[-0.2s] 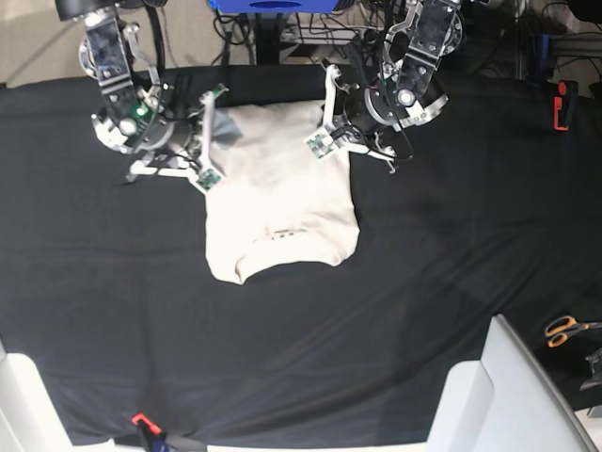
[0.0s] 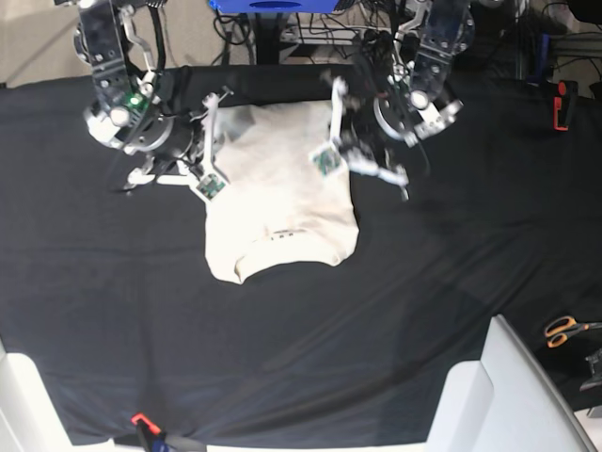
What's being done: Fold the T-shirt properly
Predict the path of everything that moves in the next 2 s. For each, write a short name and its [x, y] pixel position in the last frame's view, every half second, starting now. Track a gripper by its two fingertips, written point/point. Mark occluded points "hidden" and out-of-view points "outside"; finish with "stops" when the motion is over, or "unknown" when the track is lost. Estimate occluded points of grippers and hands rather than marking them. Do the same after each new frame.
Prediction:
robot's left gripper: [328, 157]/[327, 157] [351, 111]/[351, 111] [360, 7]/[360, 6] outside outside
robot's right gripper: [212, 165]/[212, 165] [151, 130]/[150, 131] [130, 48]/[129, 48] outside [157, 9]/[156, 9]

